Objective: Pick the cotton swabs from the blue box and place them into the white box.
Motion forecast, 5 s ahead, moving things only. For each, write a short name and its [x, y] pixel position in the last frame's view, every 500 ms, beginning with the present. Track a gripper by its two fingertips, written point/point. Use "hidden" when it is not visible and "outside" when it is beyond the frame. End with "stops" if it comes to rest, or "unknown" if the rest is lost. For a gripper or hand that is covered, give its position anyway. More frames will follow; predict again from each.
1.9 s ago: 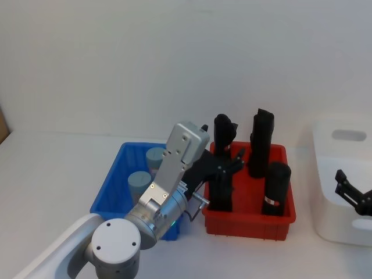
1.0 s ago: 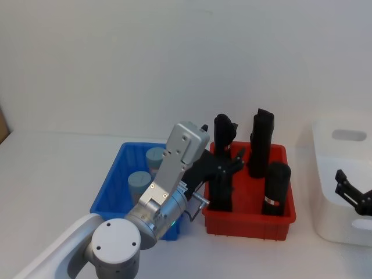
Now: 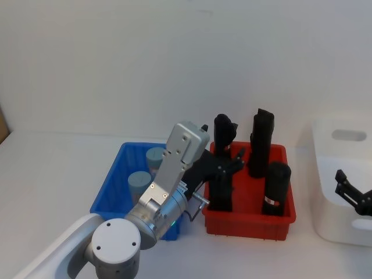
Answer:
black garbage bag roll: [276, 189] [276, 189] [276, 189] [276, 189] [276, 189] [276, 189] [274, 187] [270, 184] [277, 177] [296, 164] [316, 151]
robot's right gripper: [339, 174]/outside [339, 174]/outside [339, 174]/outside [322, 174]/[362, 162] [290, 180]/[323, 163] [261, 191]/[287, 169] [249, 191]/[269, 172] [250, 186]/[260, 176] [257, 166]/[266, 159] [282, 128]/[293, 121] [305, 129]/[318, 124]

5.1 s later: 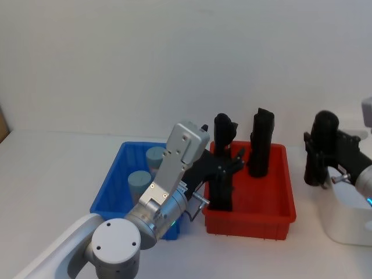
black garbage bag roll: [320, 149] [327, 159] [335, 137] [351, 117] [367, 98] [365, 117] [364, 136] [363, 163] [362, 194] stops
robot's left gripper: [205, 131]/[240, 152] [205, 131]/[240, 152] [205, 131]/[240, 152] [205, 131]/[240, 152] [205, 131]/[240, 152] [205, 131]/[240, 152] [205, 131]/[240, 152] [205, 131]/[240, 152] [200, 131]/[234, 152] [150, 137]/[185, 155] [101, 155]/[135, 171]
robot's right gripper: [307, 134]/[320, 129] [315, 146]/[328, 142] [324, 124]/[337, 120] [348, 84]/[364, 80] outside outside [366, 91]/outside [354, 96]/outside [349, 99]/outside stops

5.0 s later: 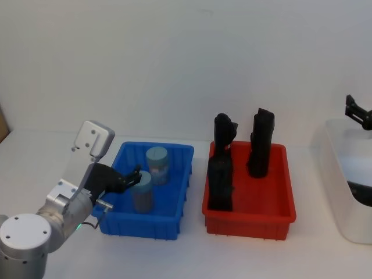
cotton swab jar with blue lid: [141, 192] [141, 192] [141, 192] [141, 192] [141, 192] [141, 192] [143, 188] [150, 164] [167, 128] [199, 98] [231, 96]
robot's left gripper: [101, 155]/[135, 171] [106, 154]/[138, 170] [118, 159]/[147, 175] [125, 169]/[153, 185] [128, 175]/[155, 190] [132, 179]/[151, 190] [134, 177]/[152, 188] [141, 153]/[160, 164] [154, 116]/[174, 129] [193, 81]/[214, 99] [229, 79]/[249, 101]
robot's right gripper: [349, 99]/outside [349, 99]/outside [349, 99]/outside [349, 99]/outside [349, 99]/outside [349, 99]/outside [349, 99]/outside [348, 99]/outside [328, 101]/[366, 84] [293, 109]/[325, 85] [253, 126]/[278, 95]

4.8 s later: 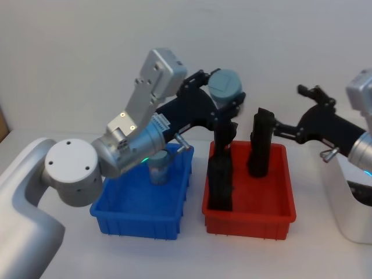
cotton swab jar with blue lid: [226, 94] [239, 99] [242, 103] [242, 105] [241, 106] [241, 106] [241, 106] [245, 108] [277, 111] [321, 111] [367, 121]
robot's left gripper: [219, 77]/[239, 98] [234, 83]/[254, 105] [237, 86]/[256, 109] [237, 88]/[256, 111] [236, 90]/[254, 112] [235, 89]/[254, 112] [235, 89]/[254, 111] [230, 84]/[257, 117] stops
robot's right gripper: [269, 118]/[298, 90] [236, 137]/[257, 103] [228, 142]/[249, 108] [225, 141]/[245, 106] [225, 138]/[245, 103] [228, 130]/[242, 106] [228, 129]/[242, 107] [232, 130]/[247, 108] [260, 131]/[277, 113] [301, 128]/[322, 116] [346, 132]/[370, 128]

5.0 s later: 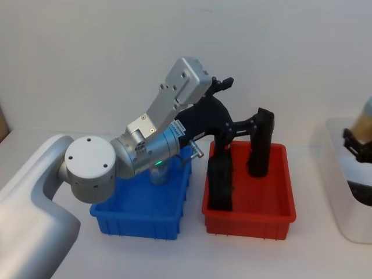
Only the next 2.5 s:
cotton swab jar with blue lid: [367, 121] hidden hidden hidden [357, 153] [357, 153]
robot's right gripper: [346, 132]/[370, 128] outside outside [369, 117]/outside [368, 115]/outside [368, 114]/outside

